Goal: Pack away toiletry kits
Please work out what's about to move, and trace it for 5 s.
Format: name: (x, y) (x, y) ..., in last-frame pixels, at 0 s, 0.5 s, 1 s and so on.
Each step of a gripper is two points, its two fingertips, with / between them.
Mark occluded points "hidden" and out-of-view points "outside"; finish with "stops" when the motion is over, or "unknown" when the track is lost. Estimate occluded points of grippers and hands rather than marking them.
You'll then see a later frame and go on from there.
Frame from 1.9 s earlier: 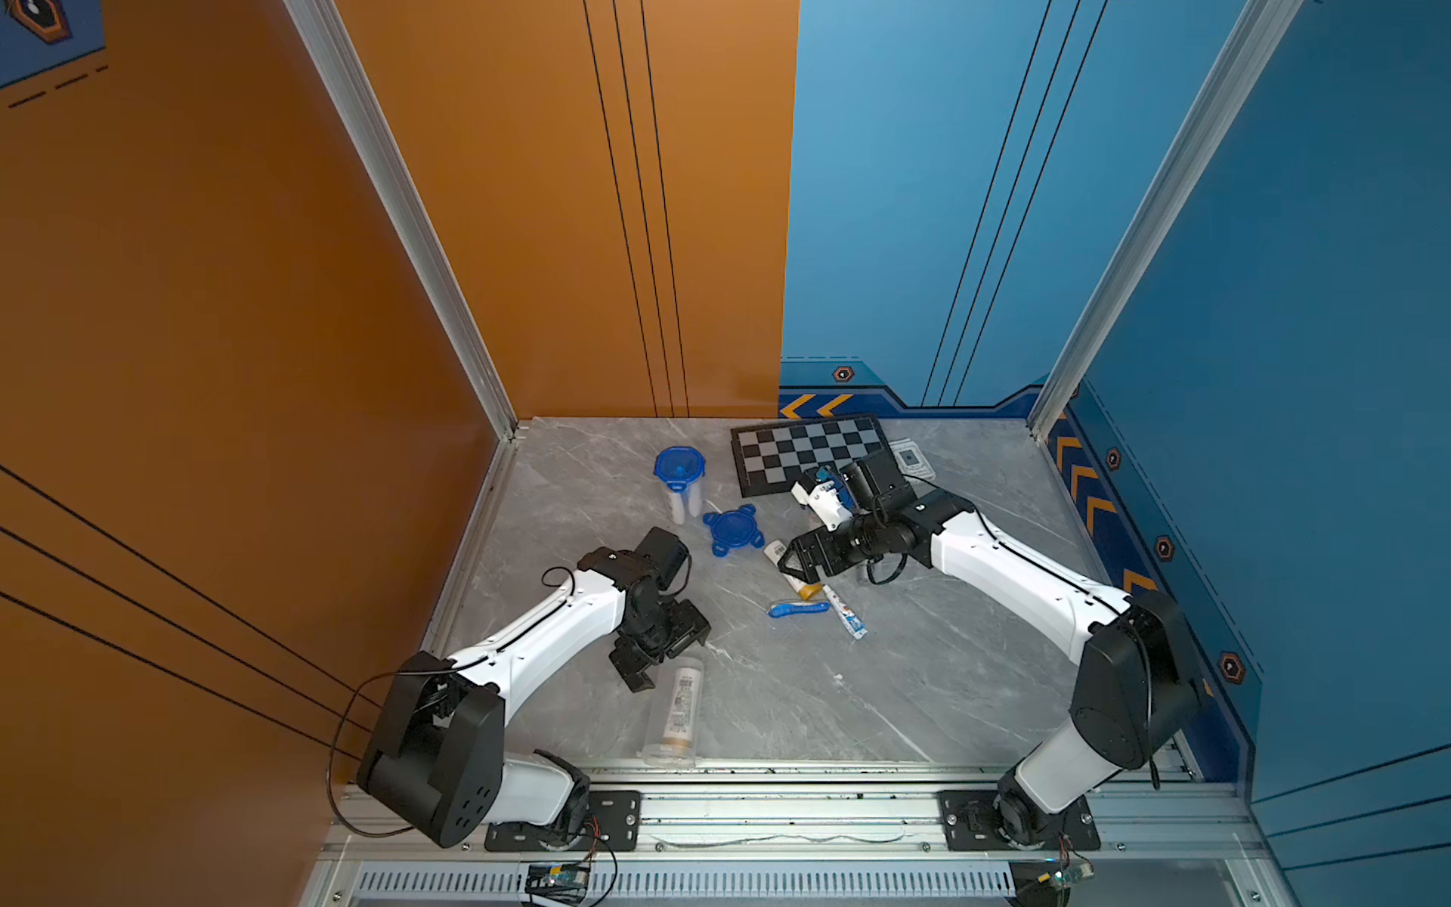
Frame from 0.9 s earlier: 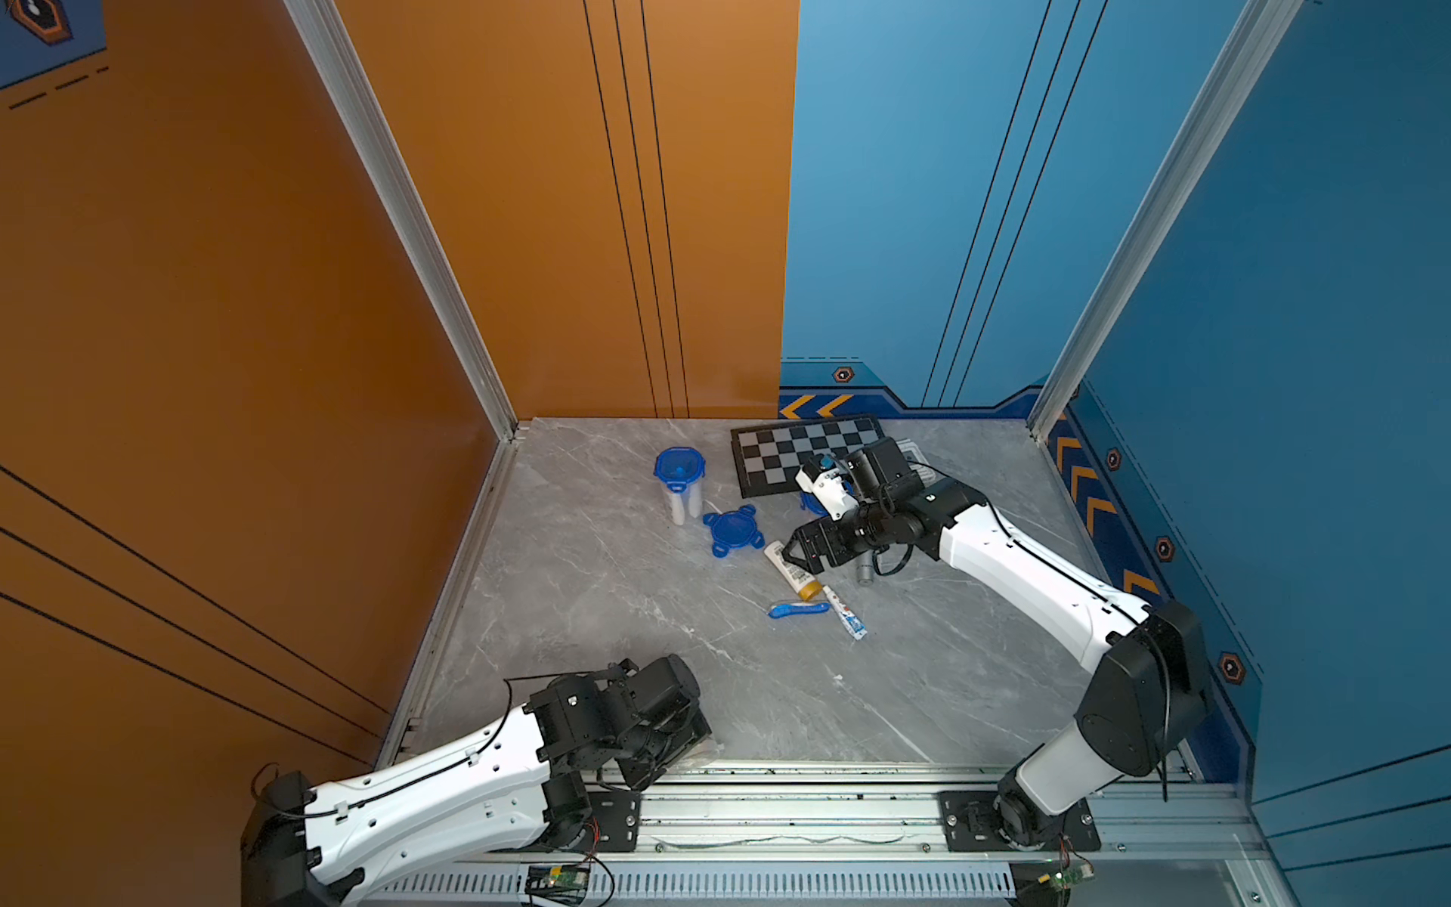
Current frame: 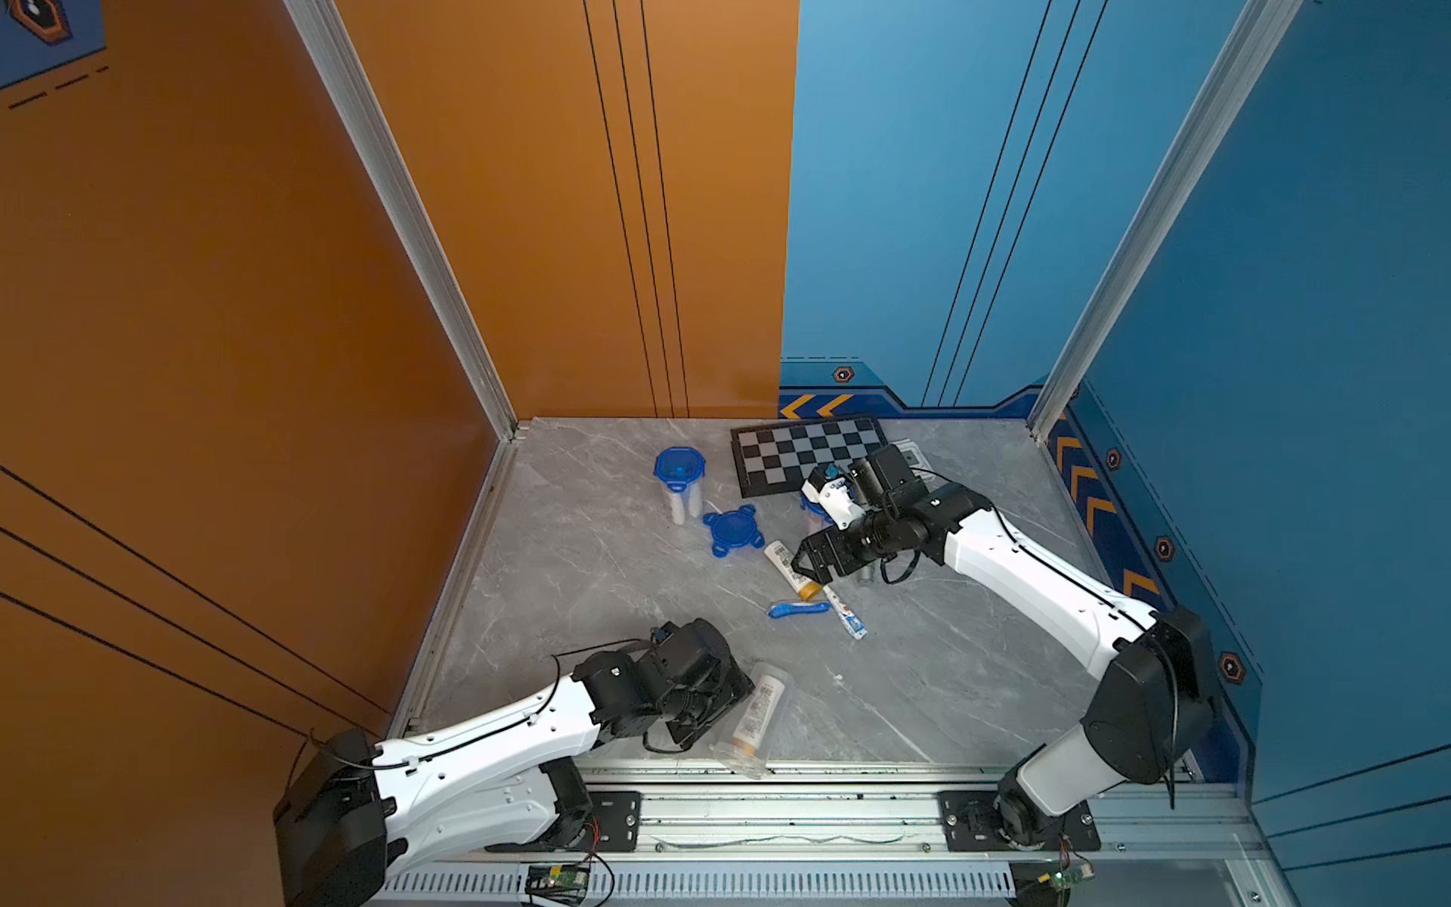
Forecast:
clear plastic container: (757, 712) (759, 707) (766, 701) (756, 689) (746, 678) (692, 692) (664, 683) (672, 660) (678, 650) stops
robot's left gripper: (715, 719)/(753, 687) (722, 765)/(766, 740) (745, 748)/(774, 727) (748, 716)/(759, 708) (755, 695)/(761, 692) (716, 685)/(719, 684) (697, 667)/(700, 667) (706, 645)/(711, 645) (692, 637)/(721, 635) (682, 632)/(728, 626) (669, 608)/(717, 594)
robot's right gripper: (794, 567)/(833, 547) (800, 569)/(840, 549) (805, 573)/(845, 553) (804, 578)/(843, 557) (804, 578)/(843, 557) (810, 566)/(854, 544) (814, 568)/(858, 545) (801, 592)/(843, 569) (780, 580)/(821, 556) (774, 585)/(812, 561) (776, 595)/(807, 574)

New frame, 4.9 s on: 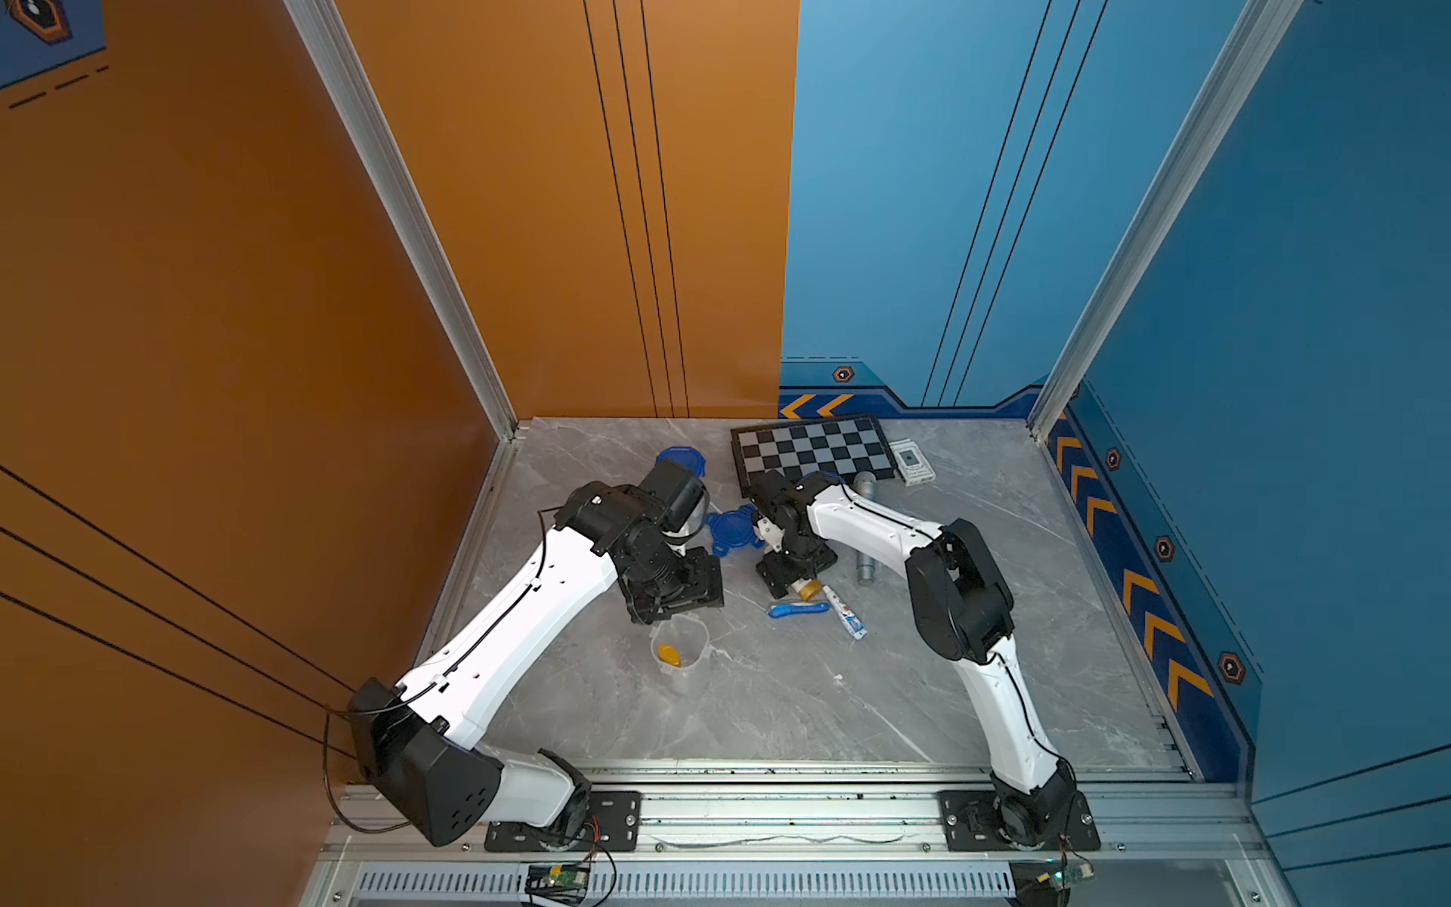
white tube with orange cap: (791, 569) (780, 576) (773, 578) (742, 580) (728, 580) (721, 585) (710, 543) (714, 510) (714, 505) (714, 501) (732, 574)
robot's left gripper: (672, 613)/(721, 602) (648, 608)/(694, 588) (636, 603)/(683, 571) (674, 571)/(716, 536) (701, 569)/(723, 548) (710, 564)/(718, 555) (691, 527)/(698, 517) (693, 492)/(697, 483) (690, 479)/(693, 471) (660, 503)/(669, 474) (551, 549)/(590, 509)
robot's right gripper: (776, 596)/(810, 573) (773, 594)/(792, 581) (770, 594)/(786, 582) (737, 593)/(749, 574) (726, 599)/(737, 581) (716, 599)/(733, 573) (744, 506)/(764, 519) (722, 471)/(716, 494) (713, 495)/(711, 504) (720, 506)/(723, 511) (758, 592)/(767, 586)

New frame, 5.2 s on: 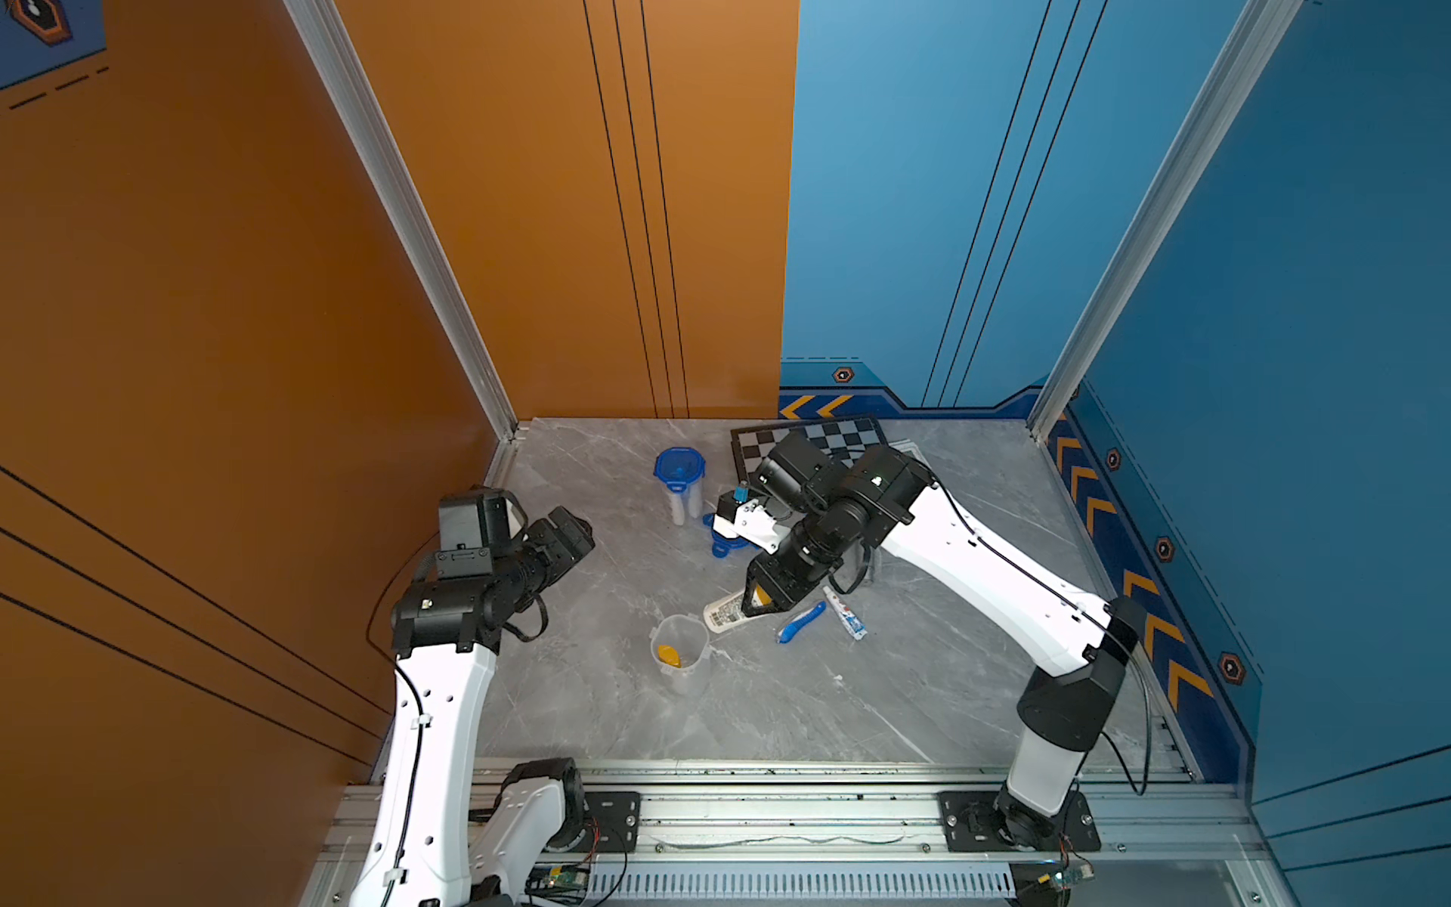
white tube with orange cap: (739, 605) (707, 617) (701, 624) (682, 639) (685, 639) (685, 639) (685, 639) hidden hidden hidden (685, 639)
robot's left gripper: (545, 567)/(589, 527) (546, 592)/(601, 556) (557, 594)/(615, 564) (558, 602)/(617, 572) (605, 586)/(666, 572) (751, 559)/(800, 580) (791, 599)/(823, 627) (803, 604)/(824, 625) (811, 618)/(822, 631) (812, 614)/(820, 622) (764, 583)/(775, 591)
robot's right gripper: (746, 611)/(756, 603) (709, 622)/(719, 613) (706, 629)/(716, 619) (694, 634)/(714, 615) (701, 602)/(739, 580) (885, 588)/(941, 604) (899, 596)/(953, 618) (907, 595)/(961, 619) (912, 592)/(965, 616) (914, 591)/(968, 614) (874, 591)/(932, 596)

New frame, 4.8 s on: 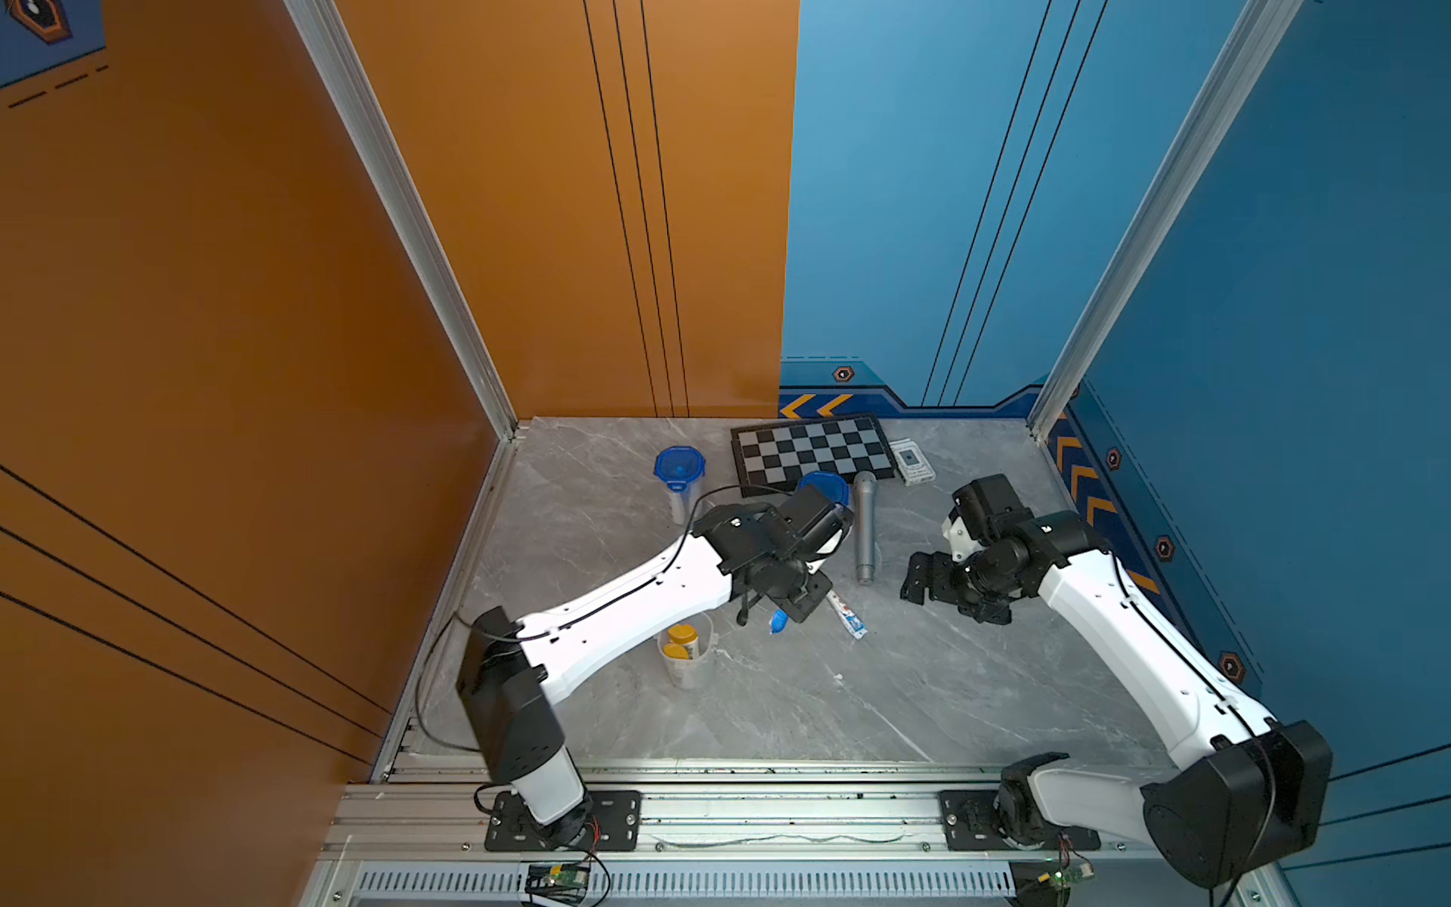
blue folding toothbrush: (787, 610) hidden hidden hidden hidden hidden hidden (699, 649) stops
small toothpaste tube: (843, 612) (843, 612) (843, 612) (843, 612) (843, 612) (843, 612) (843, 612) (839, 615) (788, 607) (731, 605) (715, 624)
robot's left gripper: (798, 584)/(808, 593) (740, 582)/(751, 588) (717, 571)/(729, 576) (701, 593)/(713, 598) (699, 616)/(710, 621) (691, 612)/(726, 626) (674, 591)/(721, 601) (661, 584)/(713, 590) (679, 610)/(725, 602) (704, 601)/(735, 592) (720, 591)/(725, 589)
robot's right gripper: (902, 596)/(959, 610) (818, 585)/(871, 581) (807, 584)/(859, 578) (802, 591)/(855, 584) (804, 592)/(856, 586) (825, 611)/(875, 606) (827, 617)/(864, 611) (840, 622)/(845, 620) (779, 606)/(781, 605) (731, 610)/(733, 608) (716, 623)/(718, 621)

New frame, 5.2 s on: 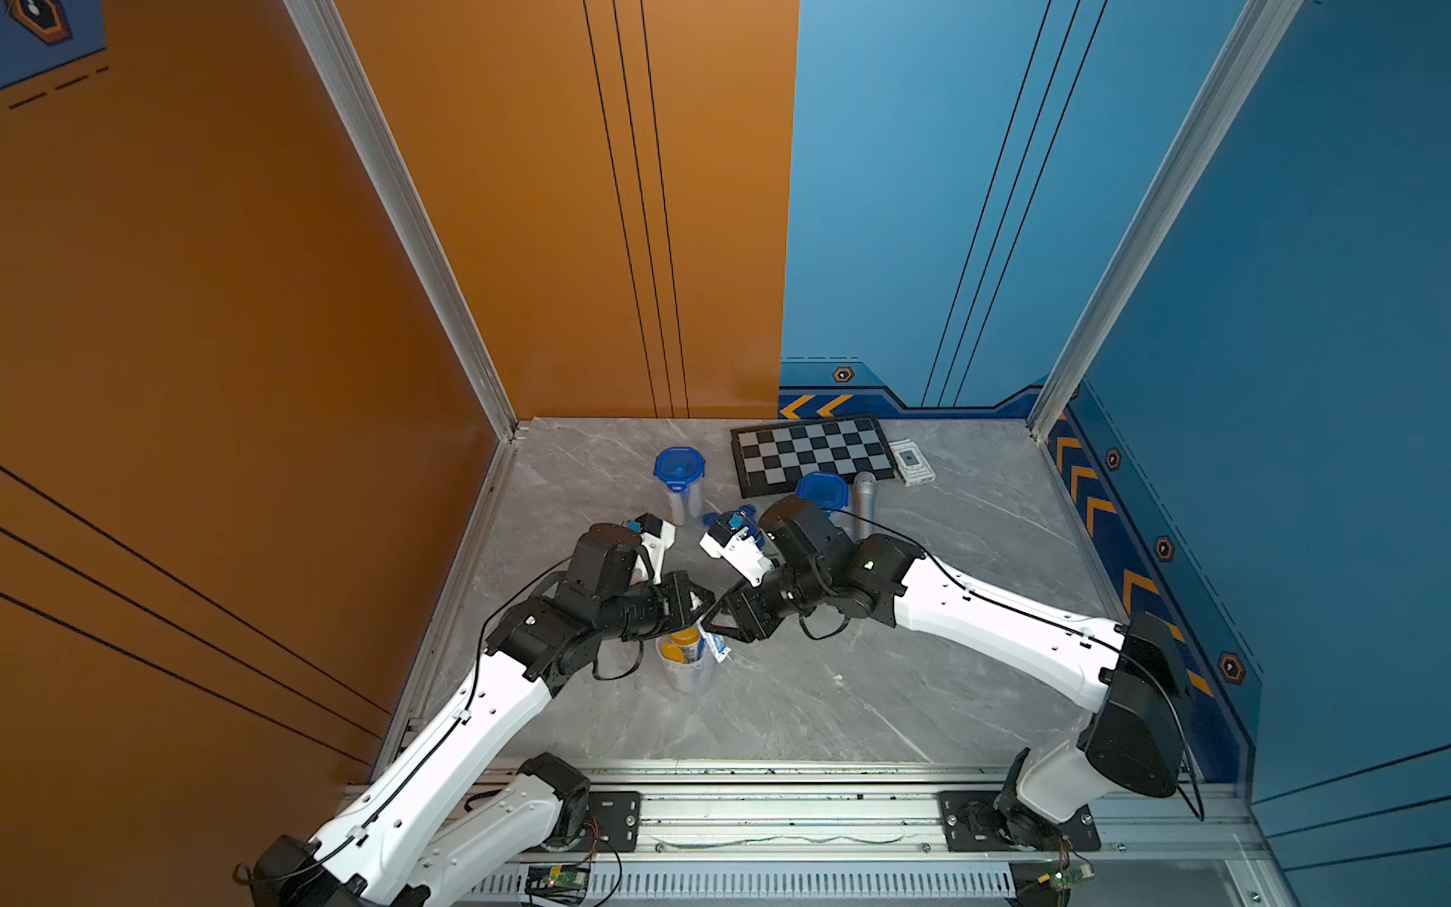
robot's left gripper: (709, 600)/(712, 599) (683, 607)/(688, 607) (683, 601)/(688, 601) (689, 603)/(694, 604) (686, 613)/(705, 615) (681, 612)/(709, 613) (670, 606)/(698, 603) (657, 598)/(683, 593) (651, 596)/(675, 589) (644, 593)/(665, 586) (637, 595)/(657, 589)
robot's right gripper: (704, 626)/(721, 609) (719, 570)/(757, 554) (718, 539)/(758, 532) (726, 548)/(767, 539) (732, 554)/(772, 537) (746, 545)/(783, 525) (747, 550)/(776, 532) (744, 547)/(768, 532) (742, 545)/(760, 534) (745, 549)/(758, 540) (755, 567)/(768, 558)

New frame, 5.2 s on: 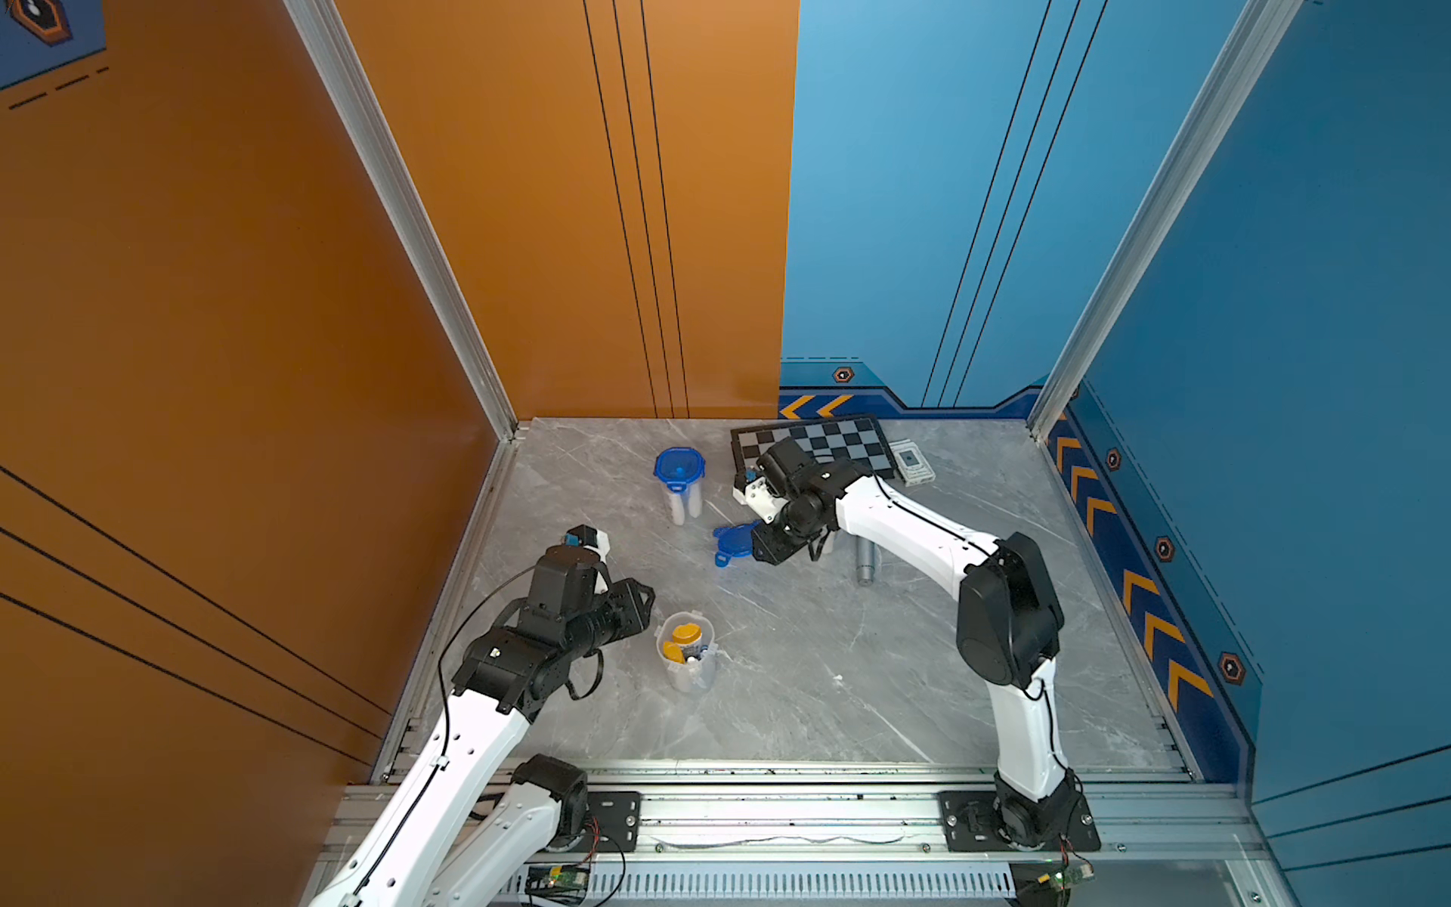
blue lid with tabs: (737, 542) (703, 567) (690, 610) (689, 633) stops
robot's left gripper: (634, 600)/(653, 594) (603, 611)/(636, 595) (599, 609)/(653, 586) (617, 627)/(670, 607) (625, 634)/(678, 615) (622, 644)/(677, 625) (620, 648)/(675, 628) (618, 645)/(675, 626) (617, 638)/(674, 623) (631, 600)/(669, 601) (644, 612)/(676, 619)
robot's right gripper: (756, 556)/(770, 547) (730, 584)/(741, 569) (716, 629)/(725, 611) (717, 653)/(725, 635) (718, 661)/(726, 643) (716, 661)/(724, 642) (712, 670)/(725, 640) (718, 648)/(736, 620) (715, 646)/(732, 621) (728, 596)/(752, 588) (715, 647)/(740, 642)

